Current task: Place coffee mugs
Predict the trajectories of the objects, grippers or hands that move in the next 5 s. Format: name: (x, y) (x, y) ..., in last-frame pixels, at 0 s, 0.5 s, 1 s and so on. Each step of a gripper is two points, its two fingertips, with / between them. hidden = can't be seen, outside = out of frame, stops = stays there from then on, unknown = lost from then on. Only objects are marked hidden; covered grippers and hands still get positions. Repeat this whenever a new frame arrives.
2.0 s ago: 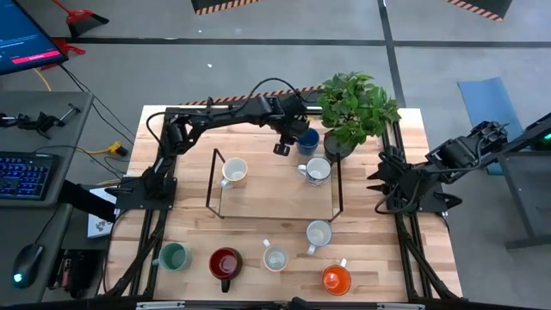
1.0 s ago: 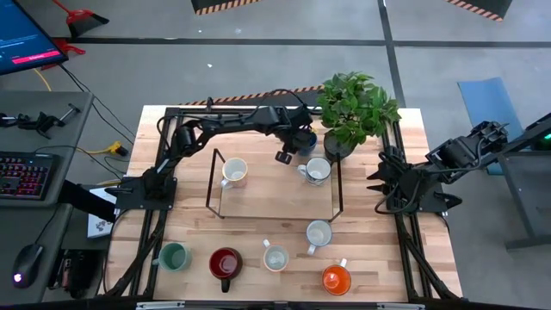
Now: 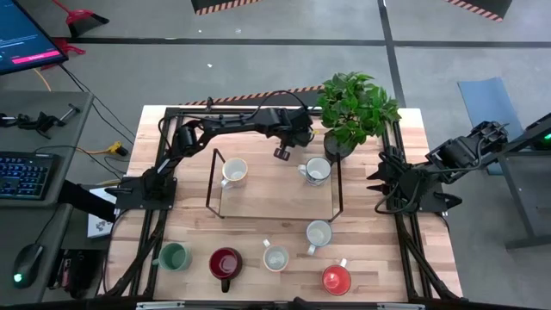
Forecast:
blue mug: (301, 135) (285, 130) (268, 164) hidden hidden hidden hidden hidden hidden hidden hidden
robot's left gripper: (295, 138)/(295, 139) (277, 133)/(277, 133) (257, 166)/(257, 166) (254, 202)/(254, 203) (251, 216)/(251, 216) (247, 217)/(247, 217) (244, 210)/(244, 210) (238, 215)/(238, 215) (236, 213)/(236, 214) (236, 212)/(237, 214) (233, 208)/(234, 211)
robot's right gripper: (367, 187)/(367, 180) (366, 187)/(367, 180) (365, 187)/(366, 180) (365, 187)/(366, 180) (364, 188)/(364, 181) (362, 190)/(362, 183) (360, 195)/(360, 188) stops

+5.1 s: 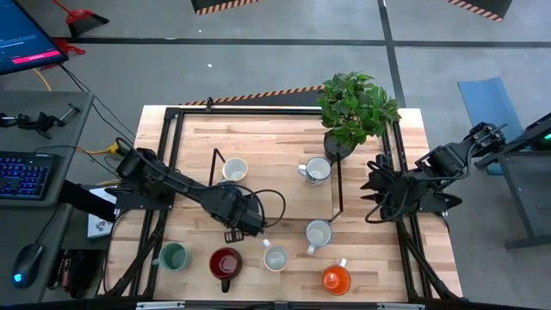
robot's left gripper: (233, 208)/(233, 211) (233, 207)/(234, 211) (231, 203)/(233, 209) (225, 215)/(224, 222) (197, 170)/(197, 177) (192, 186)/(192, 192) (187, 204)/(187, 209) (188, 202)/(189, 206) (189, 201)/(190, 206) (187, 204)/(188, 208) (185, 207)/(185, 212)
robot's right gripper: (361, 197)/(361, 190) (361, 197)/(361, 190) (361, 197)/(361, 190) (367, 199)/(367, 193) (365, 198)/(366, 192) (366, 199)/(368, 194) (370, 203)/(371, 197) (372, 206)/(373, 200) (365, 219)/(366, 214) (351, 247)/(353, 241) (347, 253)/(349, 247)

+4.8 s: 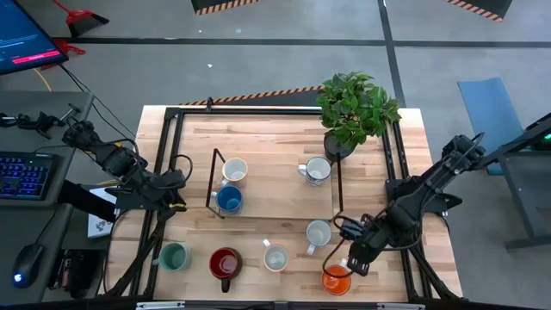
orange mug: (337, 279) (337, 279) (337, 279) (337, 280) (336, 281) (335, 284) (334, 286) (334, 287) (334, 288) (328, 285) (300, 256)
robot's right gripper: (349, 255)/(351, 249) (343, 255)/(345, 249) (338, 268)/(339, 262) (339, 271)/(340, 265) (338, 273)/(339, 266) (336, 275)/(338, 268) (334, 277)/(336, 270) (335, 278)/(336, 272) (335, 275)/(335, 271) (327, 282)/(327, 282) (286, 261)/(286, 261)

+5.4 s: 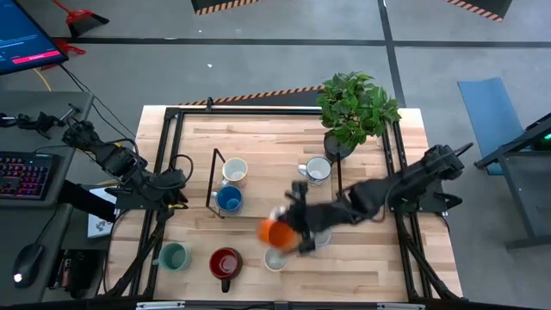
orange mug: (277, 232) (273, 195) (273, 192) (277, 193) (277, 192) (277, 192) (277, 189) stops
robot's right gripper: (277, 218)/(277, 218) (275, 173)/(275, 173) (269, 180)/(269, 180) (277, 183)/(277, 183) (277, 183)/(277, 183) (277, 182)/(277, 182) (275, 181)/(275, 181) (271, 175)/(271, 169) (282, 197)/(281, 190) (300, 216)/(300, 208) (292, 215)/(292, 208)

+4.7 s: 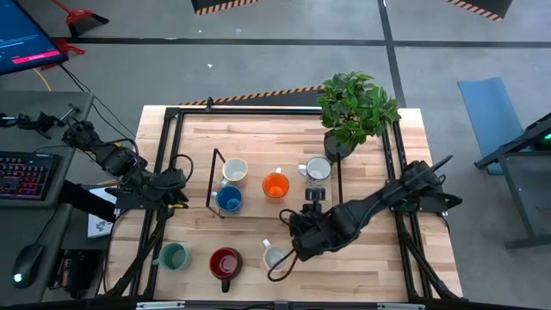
orange mug: (275, 185) (275, 185) (275, 184) (273, 180) (267, 174) (265, 173) stops
robot's right gripper: (301, 218)/(302, 211) (293, 208)/(294, 202) (289, 200)/(289, 197) (284, 194)/(284, 193) (277, 187)/(277, 186) (274, 191)/(274, 189) (280, 185)/(280, 184) (276, 182)/(276, 180) (280, 187)/(280, 185) (302, 221)/(302, 219) (334, 226)/(334, 224)

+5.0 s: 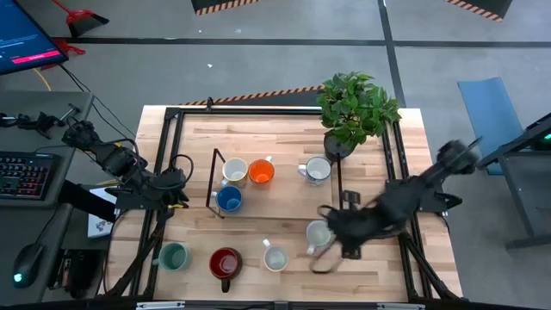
robot's left gripper: (189, 201)/(189, 206) (189, 201)/(189, 206) (194, 213)/(194, 218) (187, 233)/(188, 238) (181, 243)/(182, 249) (177, 244)/(177, 250) (181, 242)/(179, 249) (178, 243)/(176, 250) (179, 242)/(177, 249) (181, 243)/(179, 249) (181, 247)/(180, 251)
robot's right gripper: (334, 226)/(334, 224) (345, 230)/(344, 228) (352, 227)/(351, 225) (350, 223)/(350, 222) stops

